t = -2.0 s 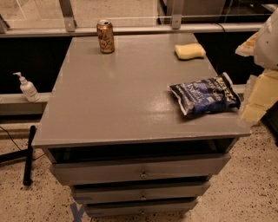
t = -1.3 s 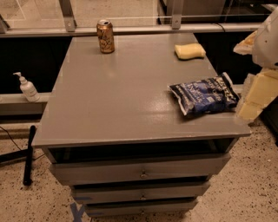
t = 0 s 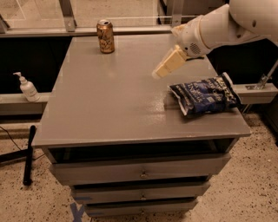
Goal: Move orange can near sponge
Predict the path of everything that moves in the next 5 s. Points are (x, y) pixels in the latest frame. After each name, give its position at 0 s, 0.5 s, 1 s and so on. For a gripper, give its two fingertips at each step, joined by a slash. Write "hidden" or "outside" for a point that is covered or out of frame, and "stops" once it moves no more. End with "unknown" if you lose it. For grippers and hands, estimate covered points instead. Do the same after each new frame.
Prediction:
orange can: (106, 36) (106, 36) (106, 36) (106, 36) (106, 36) (106, 36) (106, 36) (104, 37) (103, 37) (106, 35) (118, 32)
robot gripper: (155, 75)/(172, 30) (143, 68)/(163, 28) (132, 61)/(153, 25) (120, 55)/(143, 23) (113, 52)/(133, 22) (106, 50)/(124, 22) (96, 47)/(113, 22) (93, 42)/(104, 25) (94, 39)/(101, 28) (98, 37)/(104, 27) (109, 34)/(116, 24)

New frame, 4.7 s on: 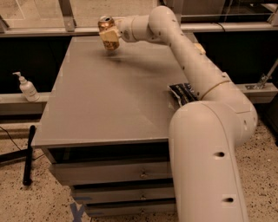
orange can: (109, 33) (123, 31) (127, 31) (132, 30) (149, 24) (163, 23) (167, 23) (168, 25) (170, 26) (170, 29) (171, 32)
robot gripper: (100, 35)/(106, 26) (114, 33)/(120, 24) (118, 34)/(124, 24) (123, 33)/(129, 22) (140, 27)/(147, 17) (154, 25)/(162, 15) (158, 25)/(167, 16) (159, 26)/(168, 17) (161, 27)/(170, 19) (161, 30)/(171, 22) (162, 32)/(172, 24)

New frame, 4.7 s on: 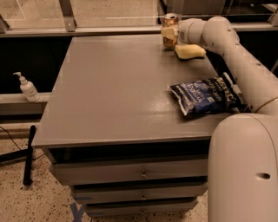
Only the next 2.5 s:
orange can: (170, 30) (171, 32) (173, 34) stops
robot gripper: (162, 31)/(171, 23) (163, 33)/(172, 24) (164, 34)/(173, 26) (164, 38)/(175, 26) (162, 42)/(181, 24) (173, 39)/(195, 24)

